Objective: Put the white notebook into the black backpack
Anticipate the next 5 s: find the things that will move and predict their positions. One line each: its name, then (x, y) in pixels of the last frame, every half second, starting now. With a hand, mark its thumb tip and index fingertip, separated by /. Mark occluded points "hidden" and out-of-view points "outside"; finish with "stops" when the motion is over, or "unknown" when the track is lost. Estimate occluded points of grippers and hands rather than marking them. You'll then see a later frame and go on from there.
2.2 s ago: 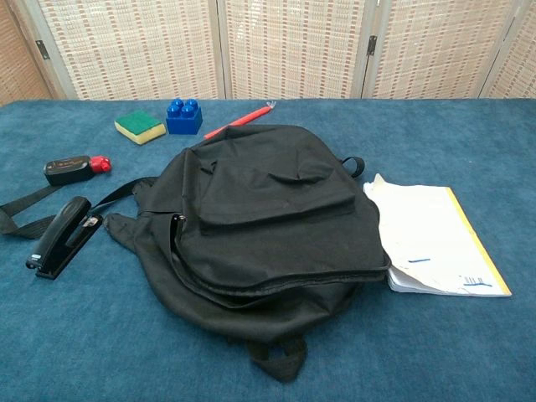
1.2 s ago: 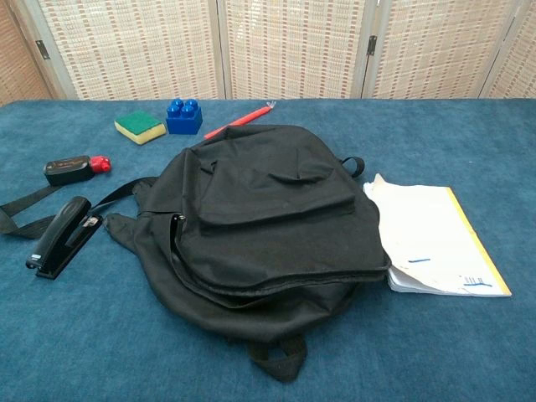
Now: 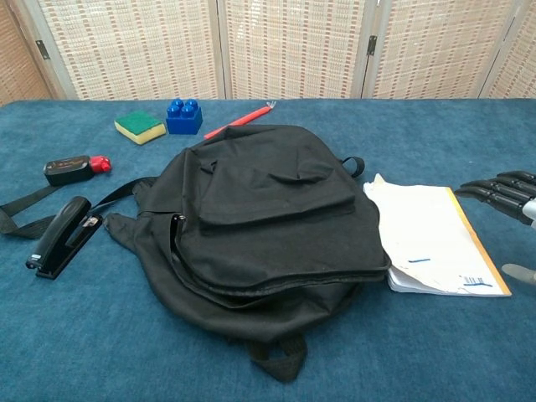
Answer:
white notebook: (431, 237) (429, 237) (418, 232) (401, 223) (387, 213) (388, 209) (391, 209) (408, 203) (468, 147) (514, 68) (518, 49)
left robot hand: outside outside outside outside outside outside outside outside outside (43, 227)/(110, 130) (168, 269)/(247, 186)
right robot hand: (504, 268)/(456, 193) (496, 270)/(445, 200) (481, 266)/(431, 195) (457, 258)/(410, 193) (433, 249)/(388, 198) (423, 244)/(381, 199) (419, 240)/(403, 215) (440, 230)/(448, 218) (496, 186)/(505, 176) outside outside

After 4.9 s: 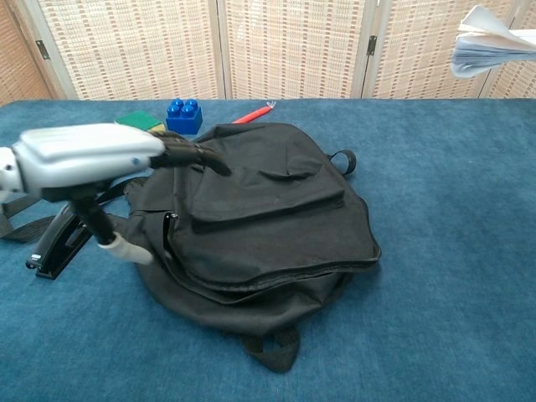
white notebook: (519, 47) (518, 54) (520, 58) (528, 40) (498, 47) (423, 184) (313, 233) (256, 228) (252, 212) (254, 204) (258, 206)
black backpack: (248, 226) (248, 226) (248, 226) (247, 225) (249, 215) (249, 201) (248, 198) stops
left robot hand: (150, 259)/(229, 173) (200, 272)/(261, 209) (223, 261)/(254, 225) (237, 228)/(248, 212) (233, 148)/(232, 132) (217, 114)/(218, 102) (214, 106)/(215, 94) (210, 102)/(211, 90) (205, 97)/(207, 85) stops
right robot hand: outside outside outside outside outside (518, 209)/(533, 172) (379, 245)/(383, 228) (303, 240)/(306, 226) (290, 230)/(292, 218) (292, 222)/(293, 210) (298, 227)/(252, 180)

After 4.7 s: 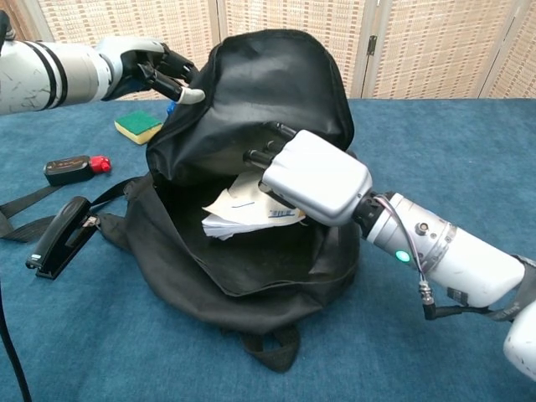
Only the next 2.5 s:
white notebook: (255, 200) (260, 210) hidden hidden hidden hidden
black backpack: (247, 192) (248, 197) (248, 213) (248, 226) stops
left robot hand: (202, 95)/(204, 85) (203, 95)/(202, 84) (201, 102)/(206, 71) (189, 104)/(200, 59) (77, 113)/(88, 57) outside
right robot hand: (292, 220)/(293, 208) (301, 232)/(225, 162) (377, 219)/(303, 141) (455, 203)/(386, 111) outside outside

